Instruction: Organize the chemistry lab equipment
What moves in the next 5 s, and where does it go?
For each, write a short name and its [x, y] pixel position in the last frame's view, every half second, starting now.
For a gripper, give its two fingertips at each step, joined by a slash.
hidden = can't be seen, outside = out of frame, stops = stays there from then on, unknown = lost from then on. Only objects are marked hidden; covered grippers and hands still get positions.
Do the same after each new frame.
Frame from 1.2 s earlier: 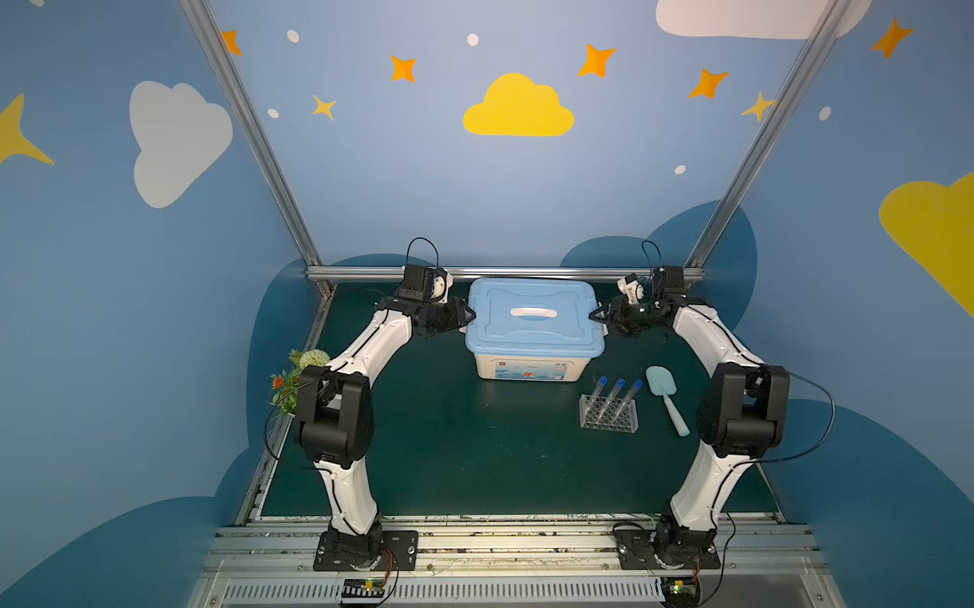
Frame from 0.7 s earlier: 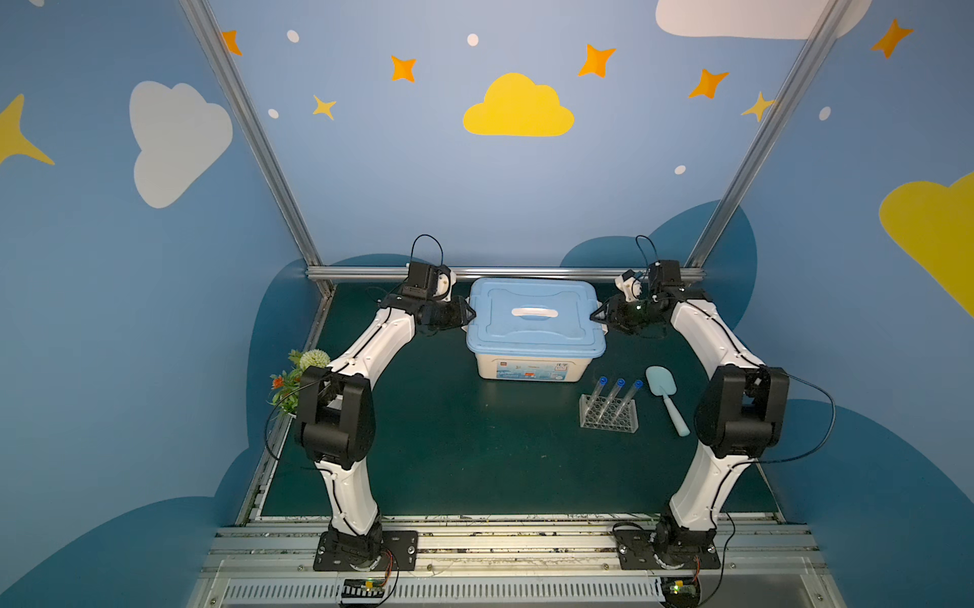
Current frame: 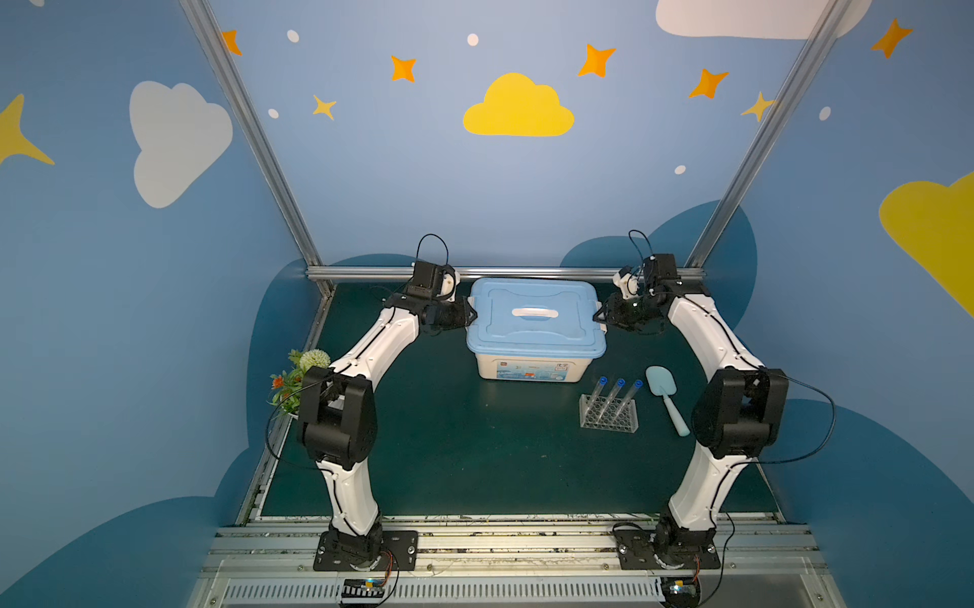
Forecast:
robot's left gripper: [468, 317]/[477, 316] [469, 317]/[477, 315] [469, 317]/[479, 316] [469, 319]/[493, 315] [451, 318]/[484, 314] [403, 339]/[439, 334] [381, 356]/[417, 353] [371, 360]/[408, 356] [369, 371]/[406, 367] stops
robot's right gripper: [592, 318]/[601, 322] [593, 318]/[601, 321] [592, 316]/[601, 318] [583, 312]/[601, 319] [605, 312]/[627, 321] [635, 352]/[663, 364] [636, 368]/[664, 378] [636, 368]/[665, 376] [635, 369]/[664, 376] [629, 367]/[658, 373] [623, 369]/[651, 374]

